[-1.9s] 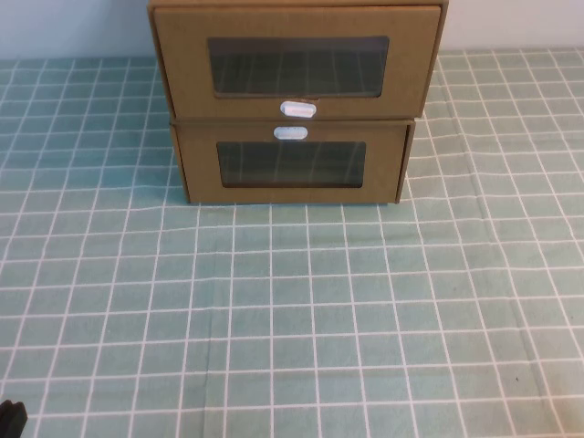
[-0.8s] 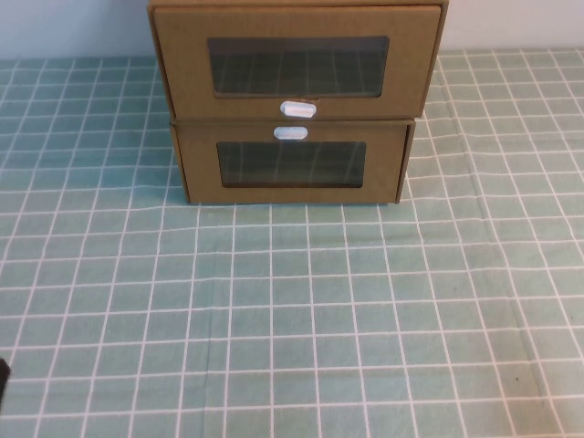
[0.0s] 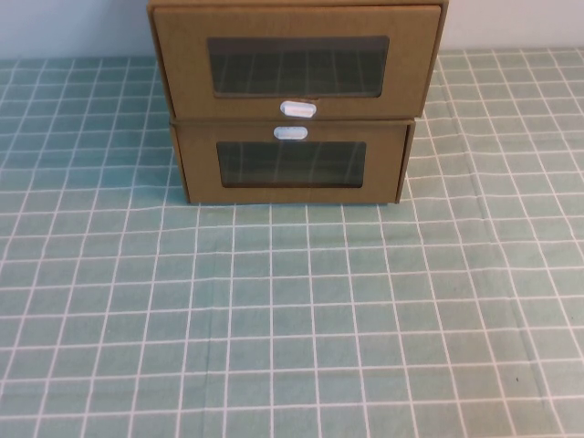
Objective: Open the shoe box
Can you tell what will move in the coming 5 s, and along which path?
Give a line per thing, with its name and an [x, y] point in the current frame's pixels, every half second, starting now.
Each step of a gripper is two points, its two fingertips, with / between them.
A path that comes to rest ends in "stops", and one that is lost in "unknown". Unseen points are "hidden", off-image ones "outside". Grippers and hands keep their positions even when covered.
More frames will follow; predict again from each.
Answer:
brown cardboard shoe box drawer with window: [297, 63] [297, 63] [297, 63] [297, 63] [299, 68] [302, 77] [302, 77] [302, 78] [302, 78] [302, 89] [303, 103]
left gripper: outside outside outside outside [294, 7]/[296, 1] [298, 15]/[301, 5] [299, 15]/[302, 6] [299, 17]/[302, 7] [298, 19]/[301, 9] [298, 15]/[301, 7] [298, 11]/[300, 4]
right gripper: outside outside outside [540, 12]/[558, 14] [380, 140]/[396, 141] [352, 103]/[368, 107] [337, 91]/[352, 96] [331, 85]/[345, 89] [330, 83]/[343, 86] [342, 110]/[356, 114] [356, 143]/[372, 149]

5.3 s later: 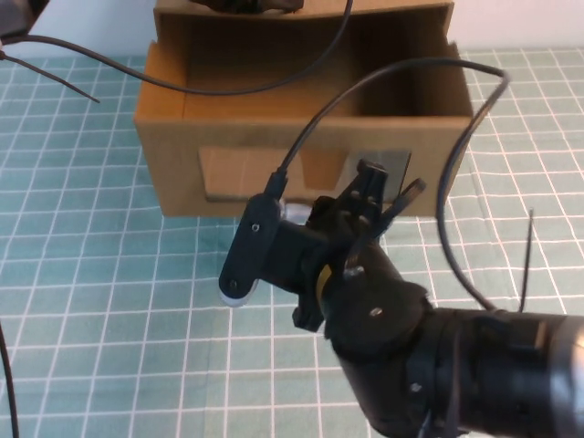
right gripper: [364, 163]/[382, 171] [441, 144]/[459, 146] [550, 120]/[558, 106] outside outside outside outside outside outside outside outside

